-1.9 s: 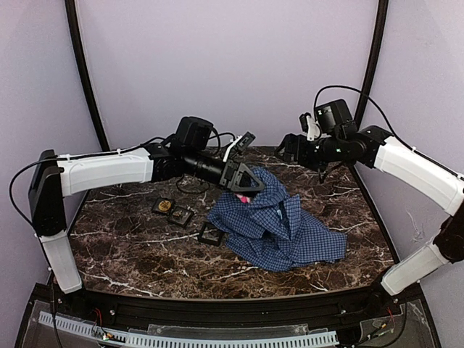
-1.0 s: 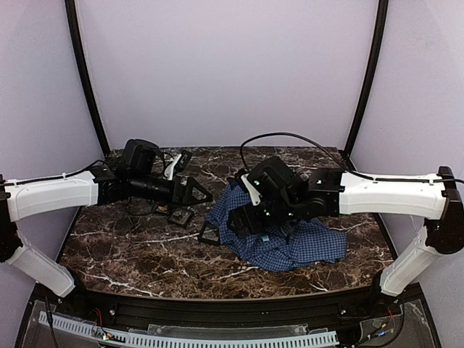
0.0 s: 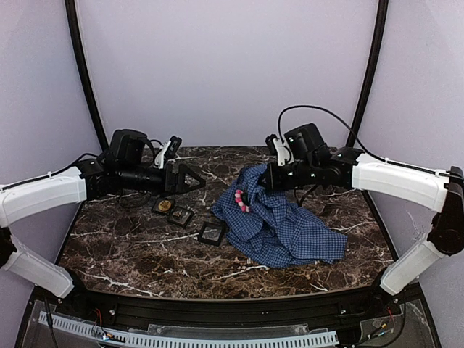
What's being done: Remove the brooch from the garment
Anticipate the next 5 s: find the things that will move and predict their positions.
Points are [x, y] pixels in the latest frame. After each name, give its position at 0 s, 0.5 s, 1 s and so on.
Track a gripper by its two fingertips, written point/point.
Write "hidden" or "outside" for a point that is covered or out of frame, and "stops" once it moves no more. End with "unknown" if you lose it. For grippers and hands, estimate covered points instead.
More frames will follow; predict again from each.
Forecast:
pink and green flower brooch: [243, 200] [239, 195] [235, 190] [231, 192] [228, 206] [224, 219] [221, 220] [219, 218] [219, 215] [220, 211] [218, 209]
blue checked shirt: [274, 223] [274, 223] [274, 222] [275, 223] [278, 225] [280, 228] [280, 234] [277, 238] [274, 239] [271, 239] [270, 238]
left gripper: [205, 185]/[204, 181] [218, 187]/[217, 183] [231, 189]/[230, 184] [236, 196]/[235, 191] [228, 210]/[227, 206] [221, 222]/[221, 219] [218, 224]/[218, 221] [218, 221]/[217, 218] [218, 217]/[217, 215] [218, 214]/[217, 211] [215, 211]/[214, 208]
right gripper: [260, 183]/[259, 181] [257, 177]/[257, 175] [255, 171]/[254, 169] [252, 168]/[252, 166] [251, 171]/[251, 168] [253, 165]/[252, 161] [236, 188]/[238, 184] [231, 219]/[233, 214] [228, 219]/[230, 215] [228, 218]/[229, 215] [226, 214]/[227, 211]

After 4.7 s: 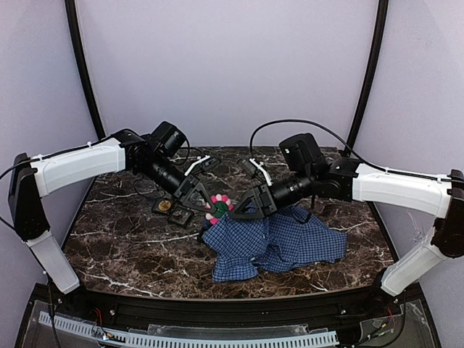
pink and green flower brooch: [219, 209] [217, 209] [216, 209] [216, 195] [217, 177] [218, 159] [218, 161] [211, 165] [207, 167] [211, 171] [213, 180]
blue checked shirt: [270, 239] [270, 238] [270, 237] [268, 235] [266, 232] [263, 230] [262, 230] [260, 232] stops
left gripper: [216, 211]/[215, 208] [214, 211]/[214, 208] [213, 211]/[212, 208] [213, 197]/[212, 195] [214, 180]/[213, 178] [215, 163]/[214, 162] [216, 165]/[214, 163] [209, 168]/[208, 166] [205, 170]/[204, 168] [210, 174]/[208, 171] [211, 184]/[209, 182]
right gripper: [229, 217]/[231, 213] [223, 212]/[225, 209] [217, 206]/[219, 205] [217, 191]/[219, 190] [220, 173]/[222, 173] [222, 154]/[224, 155] [223, 155]/[225, 156] [218, 165]/[220, 164] [211, 187]/[212, 184] [212, 191]/[213, 188] [209, 193]/[211, 190]

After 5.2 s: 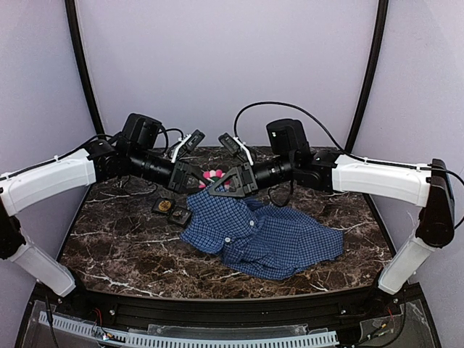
pink and green flower brooch: [213, 183] [213, 187] [212, 195] [212, 204] [210, 206] [210, 203] [211, 196] [212, 191] [215, 191] [217, 190] [219, 190]
blue checked shirt: [258, 235] [258, 238] [258, 241] [259, 243] [258, 244] [258, 243] [258, 239] stops
left gripper: [211, 187]/[210, 185] [210, 191]/[209, 189] [208, 198]/[208, 196] [207, 207]/[206, 205] [204, 210]/[204, 207] [205, 208]/[204, 205] [203, 202]/[205, 196] [201, 196]/[205, 189] [204, 192]/[205, 187] [207, 191]/[208, 187] [213, 194]/[213, 189]
right gripper: [209, 193]/[211, 191] [222, 181]/[222, 178] [222, 183]/[222, 180] [206, 206]/[208, 202] [205, 217]/[206, 211] [210, 216]/[212, 211] [212, 206]/[214, 201] [212, 196]/[214, 192] [215, 193]/[216, 190] [216, 191]/[218, 188] [217, 190]/[219, 187]

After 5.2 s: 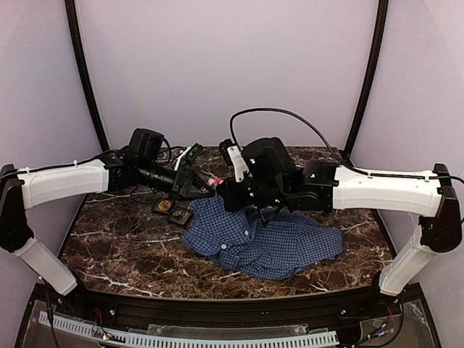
pink and green flower brooch: [219, 190] [220, 189] [221, 191] [224, 191] [225, 192] [224, 193] [225, 192] [225, 192] [225, 193] [222, 196] [220, 200]
left gripper: [215, 194]/[215, 191] [215, 193]/[215, 191] [216, 196]/[215, 194] [218, 196]/[218, 194] [218, 197]/[217, 195] [217, 199]/[216, 197] [219, 197]/[218, 195] [219, 197]/[218, 195] [218, 198]/[218, 196] [216, 202]/[216, 200] [214, 206]/[213, 204]
right gripper: [218, 189]/[219, 186] [218, 184]/[220, 181] [224, 179]/[227, 177] [222, 190]/[225, 190] [222, 195]/[225, 193] [219, 197]/[223, 196] [222, 195]/[225, 194] [221, 194]/[225, 194] [220, 196]/[224, 195] [218, 200]/[221, 198] [215, 203]/[219, 202]

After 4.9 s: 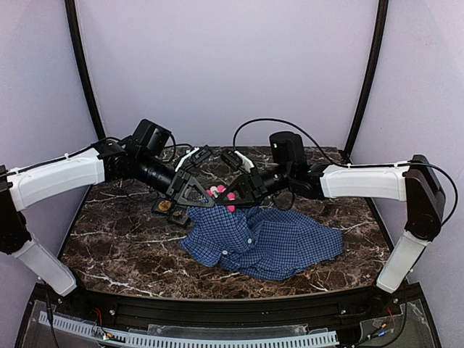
pink and green flower brooch: [220, 199] [219, 202] [219, 204] [220, 205] [222, 205] [221, 206] [221, 207] [221, 206] [220, 208] [221, 205] [227, 208]
left gripper: [215, 205]/[214, 203] [212, 209]/[211, 207] [212, 211]/[211, 209] [214, 211]/[213, 209] [215, 212]/[215, 210] [215, 212]/[214, 210] [215, 212]/[214, 210] [215, 212]/[214, 210] [213, 214]/[213, 212] [214, 218]/[213, 216] [211, 220]/[210, 218]

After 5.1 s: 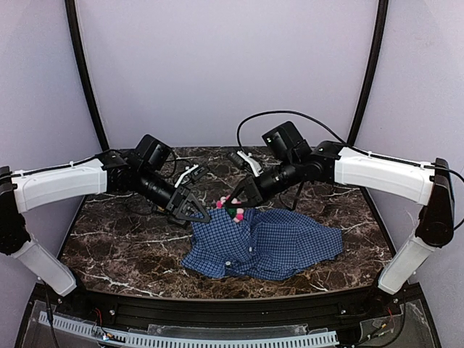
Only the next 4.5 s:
pink and green flower brooch: [230, 209] [241, 195] [245, 178] [235, 169] [229, 164] [227, 167] stops
blue checked shirt: [260, 244] [258, 246] [257, 251] stops
left gripper: [210, 220]/[209, 218] [208, 226]/[207, 223] [201, 224]/[204, 219] [213, 185]/[213, 185] [223, 163]/[220, 164] [227, 168]/[223, 167] [228, 169]/[223, 168] [229, 167]/[224, 165] stops
right gripper: [225, 204]/[228, 204] [237, 189]/[240, 189] [242, 171]/[245, 172] [235, 162]/[237, 163] [228, 157]/[231, 158] [226, 159]/[229, 161] [227, 156]/[229, 158] [230, 148]/[233, 149] [233, 153]/[236, 154] [220, 167]/[223, 165]

